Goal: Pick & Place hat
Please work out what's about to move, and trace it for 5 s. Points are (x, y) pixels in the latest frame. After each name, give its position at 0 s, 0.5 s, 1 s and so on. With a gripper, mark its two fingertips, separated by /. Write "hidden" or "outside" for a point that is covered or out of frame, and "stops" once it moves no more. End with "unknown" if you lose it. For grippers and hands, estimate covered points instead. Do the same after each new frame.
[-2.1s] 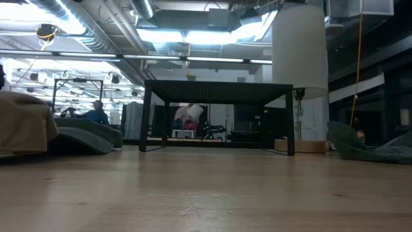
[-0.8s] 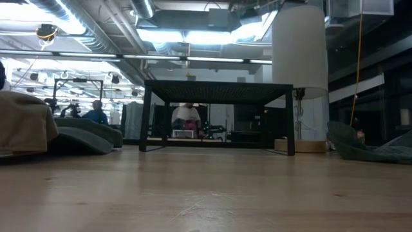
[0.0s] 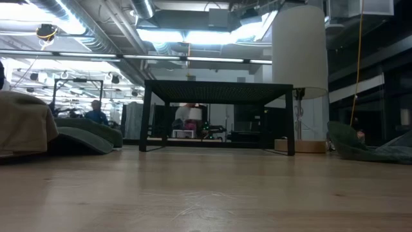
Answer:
tan baseball cap: hidden hidden hidden (214, 9) (219, 13) (224, 17) (227, 20) (227, 21) (223, 23) (217, 25) (170, 34)
robot's left gripper: outside outside outside outside outside (182, 26)/(192, 18) (193, 28)/(204, 16) (187, 24)/(200, 11) (200, 17)/(202, 12) (188, 7)/(188, 7) (158, 6)/(158, 6)

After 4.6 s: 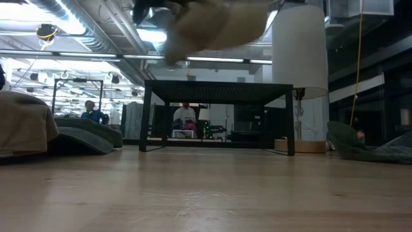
tan baseball cap: (216, 26) (158, 37) (151, 21) (183, 8) (199, 4) (209, 0) (215, 1) (210, 9) (205, 16) (203, 43) (202, 59)
robot's left gripper: (183, 7)/(183, 6) (153, 6)/(153, 6) outside outside outside outside outside outside outside (196, 18)/(196, 18) (190, 35)/(190, 34)
robot's right gripper: outside outside outside outside outside outside outside outside outside (215, 36)/(215, 36) (218, 46)/(218, 46)

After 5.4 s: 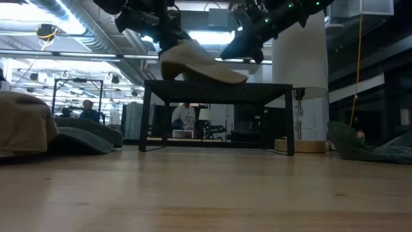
tan baseball cap: (197, 63) (189, 58) (186, 60) (186, 54) (181, 52) (170, 57) (168, 70) (167, 74) (167, 75) (167, 77) (167, 81)
robot's left gripper: (193, 43)/(193, 41) (192, 31)/(192, 28) (188, 46)/(188, 45) (192, 18)/(192, 12) (189, 29)/(189, 14) (168, 25)/(169, 12) (156, 41)/(159, 28) (155, 43)/(157, 36) (158, 42)/(158, 42) (156, 43)/(157, 39) (132, 39)/(134, 33)
robot's right gripper: (222, 57)/(223, 59) (229, 53)/(231, 58) (226, 70)/(227, 74) (222, 70)/(223, 74) (222, 80)/(223, 83) (227, 87)/(228, 89) (225, 85)/(227, 87) (221, 65)/(223, 68) (205, 73)/(206, 78) (203, 82)/(204, 86) (203, 83)/(204, 87)

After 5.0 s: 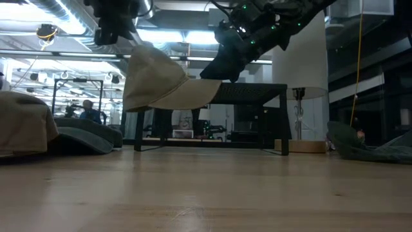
tan baseball cap: (167, 81) (167, 81) (167, 81) (167, 81) (167, 81) (167, 81) (166, 81) (165, 78) (162, 53) (169, 41) (182, 55)
robot's left gripper: (132, 39)/(134, 33) (123, 58)/(125, 54) (119, 59)/(120, 55) (132, 40)/(132, 35) (127, 46)/(127, 42) (129, 63)/(131, 55) (143, 69)/(145, 58) (141, 55)/(141, 52) (146, 22)/(146, 22) outside (187, 26)/(187, 26)
robot's right gripper: (203, 83)/(204, 87) (203, 83)/(204, 87) (203, 83)/(204, 87) (203, 82)/(204, 86) (203, 81)/(203, 86) (202, 81)/(203, 85) (202, 81)/(203, 85) (202, 80)/(203, 85) (208, 51)/(207, 58) (233, 8)/(230, 18) (230, 19)/(228, 28)

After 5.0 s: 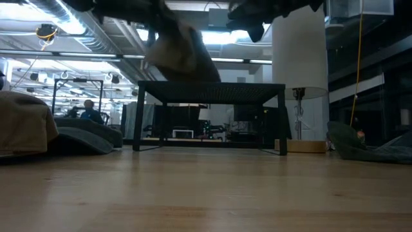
tan baseball cap: (182, 55) (188, 65) (196, 61) (192, 61) (188, 61) (185, 61) (185, 61) (185, 61) (184, 61) (181, 63) (178, 64)
robot's left gripper: (187, 26)/(187, 26) (198, 44)/(198, 44) (204, 34)/(205, 32) (199, 29)/(200, 22) (186, 46)/(188, 38) (163, 36)/(164, 27) (147, 62)/(149, 58) (159, 79)/(159, 79) (166, 78)/(166, 78) (170, 82)/(170, 82) (155, 70)/(155, 70)
robot's right gripper: (230, 19)/(228, 28) (231, 26)/(229, 34) (229, 33)/(228, 40) (228, 45)/(228, 50) (229, 50)/(230, 54) (229, 52)/(230, 57) (222, 62)/(225, 65) (219, 75)/(222, 77) (222, 88)/(223, 88) (221, 87)/(221, 87) (227, 69)/(227, 69)

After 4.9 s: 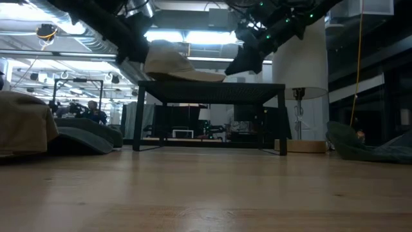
robot's left gripper: (159, 66)/(159, 66) (161, 67)/(161, 67) (171, 56)/(171, 56) (174, 53)/(174, 53) (153, 38)/(153, 38) (139, 10)/(139, 10) (124, 4)/(123, 3) (125, 25)/(125, 25) (149, 8)/(149, 7) (164, 43)/(164, 43) (167, 59)/(167, 59)
robot's right gripper: (226, 73)/(227, 73) (218, 56)/(218, 56) (213, 63)/(213, 63) (213, 71)/(213, 71) (228, 39)/(228, 39) (254, 16)/(254, 17) (258, 6)/(258, 7) (258, 6)/(258, 7) (258, 6)/(258, 7) (259, 5)/(259, 7) (275, 31)/(275, 33)

